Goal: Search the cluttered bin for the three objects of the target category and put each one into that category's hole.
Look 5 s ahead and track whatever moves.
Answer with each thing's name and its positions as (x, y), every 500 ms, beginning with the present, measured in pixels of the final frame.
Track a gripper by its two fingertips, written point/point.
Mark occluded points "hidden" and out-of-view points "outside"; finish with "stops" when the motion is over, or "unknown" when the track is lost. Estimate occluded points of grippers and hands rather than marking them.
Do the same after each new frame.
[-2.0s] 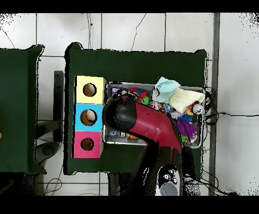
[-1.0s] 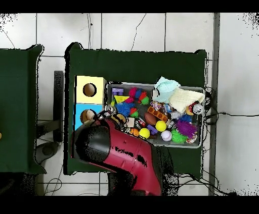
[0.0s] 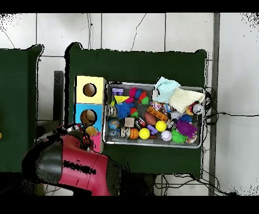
yellow plush toy: (91, 132) (90, 134) (96, 138) (101, 141) (101, 145) (98, 151) (96, 153) (97, 150) (98, 144) (100, 137) (102, 131)
gripper: (88, 129)/(89, 131) (87, 132)/(88, 133) (93, 134)/(93, 136) (101, 138)/(102, 139) (101, 143)/(101, 144) (97, 148)/(97, 149) (96, 149)/(97, 150) (97, 146)/(97, 147) (99, 141)/(99, 143) (100, 131)/(100, 132) (102, 127)/(102, 129)

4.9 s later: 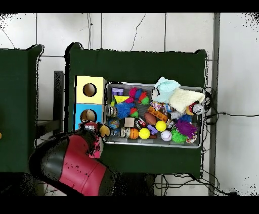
yellow plush toy: (104, 131) (92, 132) (84, 133) (88, 133) (94, 132) (101, 130) (98, 132) (94, 133) (92, 130) (91, 127) (91, 127)
gripper: (103, 127)/(103, 129) (92, 129)/(92, 130) (84, 130)/(84, 131) (90, 129)/(90, 130) (96, 128)/(96, 129) (103, 127)/(103, 128) (103, 128)/(103, 130) (94, 130)/(94, 131) (93, 127)/(94, 128) (92, 122)/(92, 123) (92, 123)/(93, 124)

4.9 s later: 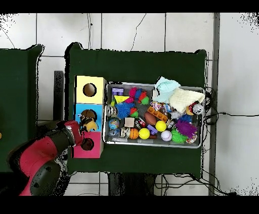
yellow plush toy: (91, 126) (92, 128) (94, 131) (97, 132) (97, 132) (97, 133) (94, 134) (89, 134) (86, 135) stops
gripper: (92, 122)/(93, 123) (93, 125)/(93, 126) (96, 128)/(97, 129) (99, 128)/(99, 129) (99, 128)/(100, 129) (98, 129)/(99, 130) (95, 129)/(96, 130) (90, 130)/(91, 132) (87, 132)/(88, 133) stops

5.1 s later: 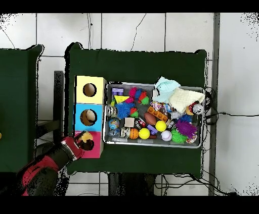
yellow plush toy: (86, 138) (91, 140) (93, 143) (92, 148) (91, 152) (91, 151) (92, 150) (93, 149) (91, 148) (88, 146) (87, 146)
gripper: (88, 134)/(88, 135) (92, 136)/(93, 137) (94, 140)/(94, 140) (94, 145)/(94, 146) (92, 149)/(92, 150) (92, 148)/(93, 149) (94, 146)/(94, 147) (93, 145)/(94, 146) (93, 144)/(94, 145) (89, 142)/(90, 143) (88, 142)/(89, 143)

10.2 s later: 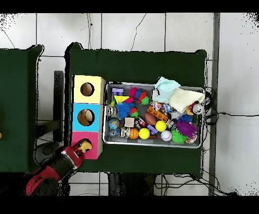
gripper: (85, 141)/(89, 146) (85, 141)/(89, 146) (85, 141)/(89, 146) (85, 142)/(89, 147) (85, 142)/(89, 147) (87, 140)/(91, 145) (91, 140)/(91, 141) (91, 140)/(91, 140) (90, 139)/(94, 144) stops

